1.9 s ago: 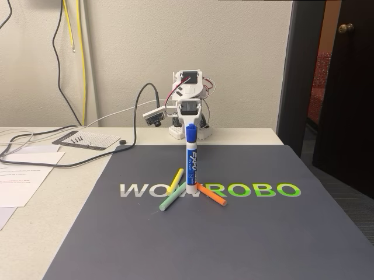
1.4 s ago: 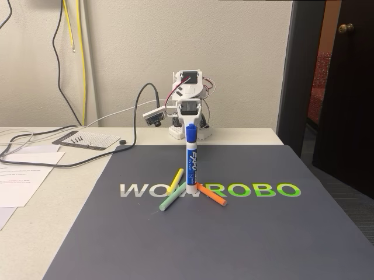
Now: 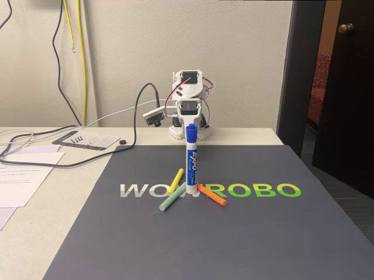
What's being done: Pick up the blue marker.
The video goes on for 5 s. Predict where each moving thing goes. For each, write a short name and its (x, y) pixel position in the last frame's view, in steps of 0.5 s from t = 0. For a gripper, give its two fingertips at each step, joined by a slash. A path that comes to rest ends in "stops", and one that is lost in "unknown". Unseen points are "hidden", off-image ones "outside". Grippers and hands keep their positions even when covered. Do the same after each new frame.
gripper: (190, 151)/(190, 151) (190, 149)/(190, 149) (191, 129)/(191, 129) (186, 119)/(188, 119) (183, 126)/(198, 125) (187, 145)/(204, 144) (188, 148)/(210, 146) (183, 150)/(205, 149) (178, 150)/(203, 149) (178, 156)/(202, 155) (180, 160)/(198, 160)

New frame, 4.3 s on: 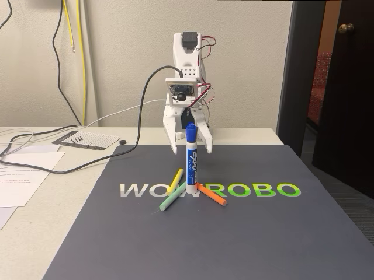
blue Expo marker: (192, 159) (191, 159) (191, 159) (190, 159) (191, 149) (195, 116) (200, 97) (198, 103) (197, 113) (198, 126) (195, 130)
gripper: (178, 155)/(203, 154) (178, 158)/(199, 158) (186, 161)/(199, 160) (187, 161)/(193, 160) (187, 152)/(193, 152) (191, 119)/(196, 117) (195, 101)/(198, 98) (194, 104)/(194, 101) (193, 117)/(193, 115) (196, 132)/(195, 130) (192, 132)/(190, 130)

